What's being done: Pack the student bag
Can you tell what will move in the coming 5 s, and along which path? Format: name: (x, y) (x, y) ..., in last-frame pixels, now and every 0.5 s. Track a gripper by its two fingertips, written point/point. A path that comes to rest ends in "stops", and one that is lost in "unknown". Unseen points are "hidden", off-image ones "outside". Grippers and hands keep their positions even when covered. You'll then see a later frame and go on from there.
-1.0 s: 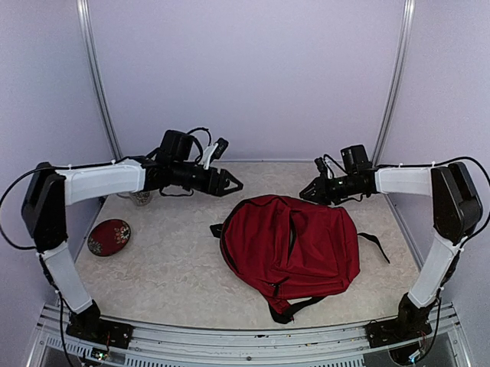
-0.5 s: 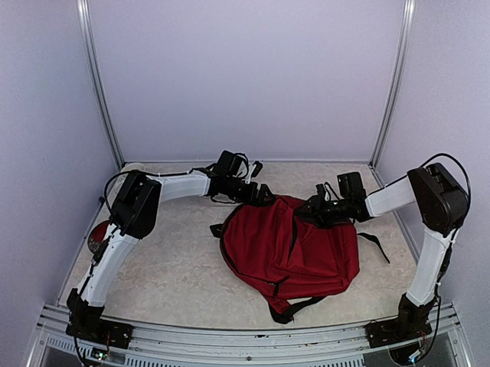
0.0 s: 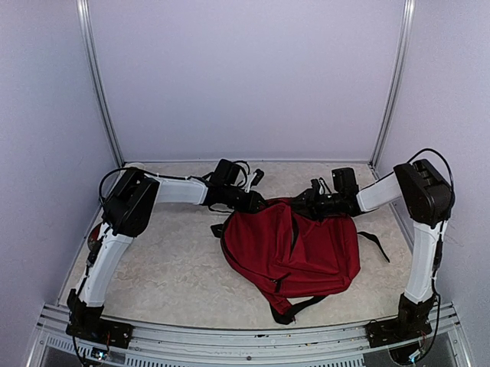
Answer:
red backpack: (290, 250) (288, 251) (282, 254) (281, 253) (277, 260) (278, 265) (278, 265) (275, 261) (269, 254) (266, 250) (267, 246)
robot's left gripper: (266, 210)/(269, 210) (264, 213)/(265, 214) (250, 217)/(256, 217) (268, 206)/(281, 210) (229, 233)/(242, 237) (225, 178)/(244, 185) (252, 222)/(266, 226) (251, 219)/(251, 219) (239, 211)/(239, 211) (238, 208)/(238, 208) (250, 195)/(256, 198)
robot's right gripper: (290, 203)/(293, 210) (289, 201)/(289, 201) (279, 198)/(279, 198) (278, 208)/(278, 208) (276, 203)/(276, 203) (272, 214)/(272, 214) (275, 214)/(275, 214) (274, 226)/(274, 226) (285, 268)/(285, 268) (295, 282)/(295, 282) (301, 216)/(313, 215)

